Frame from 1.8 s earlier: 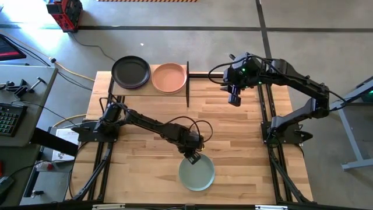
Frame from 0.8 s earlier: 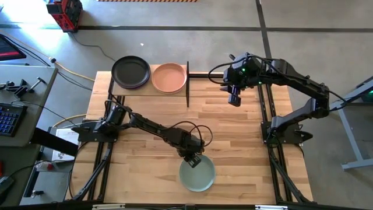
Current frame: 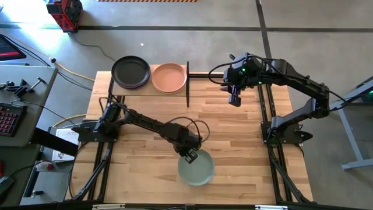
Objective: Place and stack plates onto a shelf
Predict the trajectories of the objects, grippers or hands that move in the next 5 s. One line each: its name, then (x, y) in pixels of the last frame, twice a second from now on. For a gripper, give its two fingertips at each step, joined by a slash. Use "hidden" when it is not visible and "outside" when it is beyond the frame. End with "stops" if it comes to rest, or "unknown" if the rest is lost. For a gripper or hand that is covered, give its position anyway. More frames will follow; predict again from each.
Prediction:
pale green plate: (196, 167) (186, 127) (176, 91) (167, 76) (168, 72) (168, 71) (169, 72) (169, 74) stops
robot's left gripper: (184, 152)/(184, 152) (173, 120)/(173, 120) (157, 83)/(158, 83) (149, 71)/(149, 71) (149, 66)/(149, 66) (151, 68)/(152, 68) (151, 69)/(152, 69) (153, 70)/(153, 70) (152, 70)/(154, 70) (153, 70)/(155, 70) (156, 79)/(158, 80)
robot's right gripper: (221, 89)/(221, 87) (221, 89)/(221, 87) (221, 89)/(221, 87) (219, 87)/(219, 85) (219, 85)/(220, 83) (219, 85)/(220, 83) (220, 85)/(220, 83) (220, 85)/(220, 83) (221, 86)/(221, 84) (221, 86)/(222, 84) (218, 99)/(219, 97)

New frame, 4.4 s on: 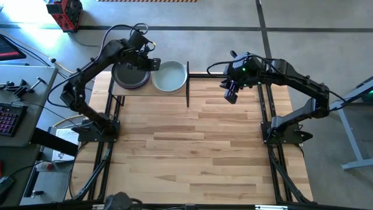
robot's left gripper: (152, 70)/(155, 70) (154, 74)/(156, 75) (155, 102)/(156, 104) (152, 114)/(152, 115) (153, 120)/(153, 120) (152, 121)/(152, 121) stops
robot's right gripper: (221, 86)/(221, 84) (219, 96)/(220, 94) (214, 106)/(215, 104) (215, 109)/(216, 107) (215, 109)/(216, 107) (215, 109)/(216, 107) (220, 107)/(221, 105) (236, 99)/(236, 97) (243, 99)/(243, 97) (233, 114)/(233, 112) (234, 113)/(234, 112)

